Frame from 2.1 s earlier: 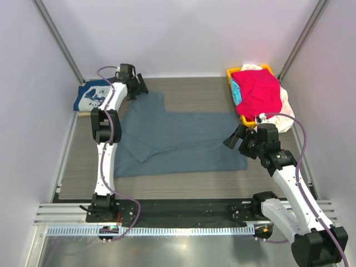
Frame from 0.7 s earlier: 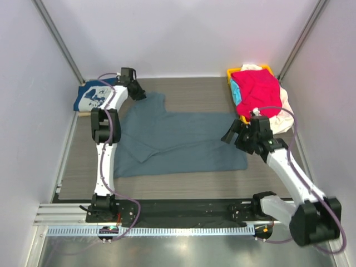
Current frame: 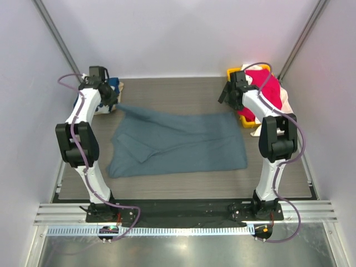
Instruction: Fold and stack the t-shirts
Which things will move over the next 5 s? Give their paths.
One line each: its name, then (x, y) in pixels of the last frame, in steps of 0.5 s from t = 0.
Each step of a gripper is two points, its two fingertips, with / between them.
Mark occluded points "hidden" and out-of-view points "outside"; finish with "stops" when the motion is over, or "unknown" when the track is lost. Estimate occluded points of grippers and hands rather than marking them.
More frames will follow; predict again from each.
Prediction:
slate blue t-shirt: (174, 144) (174, 144) (175, 142) (175, 142) (176, 133) (179, 133) (181, 142) (181, 144) (177, 143) (169, 142) (167, 154)
robot's left gripper: (116, 102)/(116, 102) (115, 104)/(115, 104) (115, 104)/(115, 104) (120, 102)/(121, 102) (128, 79)/(128, 79) (127, 92)/(127, 92) (127, 123)/(127, 123) (115, 146)/(124, 141) (134, 141)/(139, 138) (134, 125)/(139, 122) (168, 91)/(180, 88)
robot's right gripper: (221, 103)/(234, 108) (221, 112)/(231, 115) (225, 112)/(230, 113) (227, 111)/(227, 111) (233, 97)/(233, 97) (236, 105)/(236, 105) (244, 115)/(244, 115) (239, 119)/(248, 124) (216, 118)/(224, 121) (202, 140)/(208, 143) (173, 150)/(188, 152)

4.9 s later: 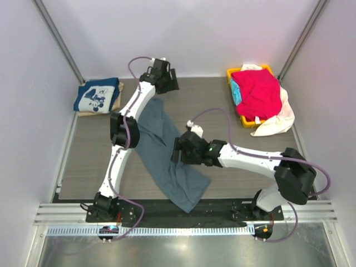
slate blue t-shirt: (167, 155) (165, 152) (165, 152) (167, 149) (185, 122) (184, 123) (185, 123) (185, 123) (185, 123) (185, 123) (187, 128)
robot's left gripper: (166, 91)/(177, 88) (116, 95)/(133, 88) (109, 142)/(127, 137) (106, 149)/(123, 143) (106, 148)/(123, 142) (114, 146)/(130, 140) (132, 138)/(148, 133) (128, 145)/(144, 140) (127, 144)/(143, 139) (120, 146)/(138, 142) (120, 146)/(138, 143)
robot's right gripper: (172, 158)/(187, 160) (169, 109)/(183, 109) (154, 110)/(165, 110) (168, 107)/(168, 107) (198, 87)/(203, 90) (197, 93)/(211, 97) (197, 162)/(206, 163) (196, 166)/(197, 166) (200, 165)/(204, 166) (198, 168)/(202, 169) (200, 166)/(200, 166)

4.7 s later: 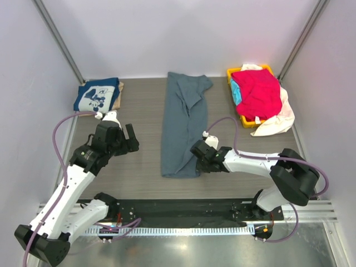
slate blue t-shirt: (185, 123) (188, 131) (189, 132) (189, 132) (189, 132) (189, 130) (190, 128) (190, 123) (190, 119) stops
robot's left gripper: (120, 146)/(138, 142) (120, 146)/(138, 143) (132, 153)/(148, 149) (151, 180)/(166, 177) (169, 180)/(174, 179) (176, 185)/(176, 185) (171, 155)/(171, 155) (172, 133)/(172, 133) (170, 119)/(170, 119) (153, 101)/(160, 98) (161, 140)/(169, 138)
robot's right gripper: (199, 169)/(199, 169) (207, 185)/(215, 186) (205, 178)/(222, 182) (199, 177)/(210, 180) (201, 179)/(202, 179) (208, 185)/(209, 185) (211, 157)/(211, 157) (211, 134)/(211, 134) (206, 120)/(206, 120) (210, 98)/(223, 102) (204, 129)/(216, 132)

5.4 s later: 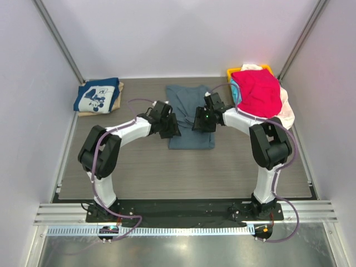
slate blue t-shirt: (190, 118) (190, 118) (190, 118) (189, 118) (189, 118) (189, 128) (188, 128) (186, 128) (186, 126) (186, 122) (186, 122)
robot's left gripper: (173, 136)/(180, 134) (170, 143)/(176, 141) (162, 140)/(175, 137) (161, 150)/(172, 146) (172, 146)/(173, 146) (170, 151)/(170, 150) (164, 132)/(165, 132) (163, 117)/(163, 117) (165, 111)/(166, 111) (147, 103)/(160, 96) (154, 122)/(167, 115)
robot's right gripper: (193, 129)/(203, 131) (191, 95)/(202, 97) (206, 124)/(220, 127) (205, 144)/(216, 148) (206, 145)/(207, 145) (213, 148)/(214, 148) (213, 133)/(214, 134) (208, 119)/(209, 119) (207, 114)/(208, 114) (206, 92)/(218, 97) (211, 106)/(224, 111)

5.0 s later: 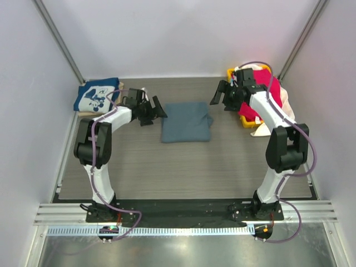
slate blue t-shirt: (186, 122) (186, 122) (171, 114) (135, 100) (118, 96) (112, 91) (106, 92) (103, 91) (101, 90) (99, 91) (97, 92)
robot's left gripper: (153, 122)/(166, 116) (163, 116)/(169, 112) (161, 110)/(162, 109) (129, 82)/(130, 82) (110, 80)/(110, 80) (103, 75)/(104, 75) (95, 78)/(96, 78) (85, 72)/(85, 71) (81, 77)/(82, 76) (75, 78)/(77, 77) (72, 90)/(85, 83)
robot's right gripper: (211, 104)/(224, 109) (211, 120)/(224, 125) (210, 118)/(223, 123) (209, 114)/(222, 119) (209, 114)/(221, 119) (208, 115)/(220, 120) (207, 116)/(219, 121) (205, 117)/(216, 122) (202, 120)/(214, 125) (200, 123)/(212, 128) (199, 125)/(211, 129)

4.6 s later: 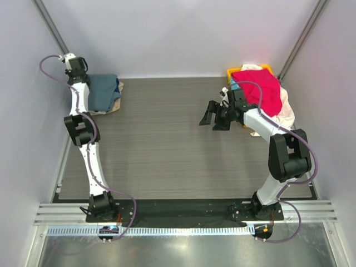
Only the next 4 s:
robot's left gripper: (76, 83)/(80, 81) (71, 88)/(85, 81) (86, 75)/(101, 67) (105, 91)/(116, 84) (106, 94)/(117, 85) (108, 76)/(124, 66) (111, 110)/(130, 103) (114, 143)/(134, 138) (113, 143)/(133, 138)
robot's right gripper: (200, 124)/(212, 129) (199, 125)/(211, 129) (198, 123)/(211, 127) (198, 122)/(211, 126) (198, 120)/(210, 124) (197, 119)/(210, 122) (200, 110)/(214, 113) (211, 113)/(227, 116) (217, 112)/(233, 116)

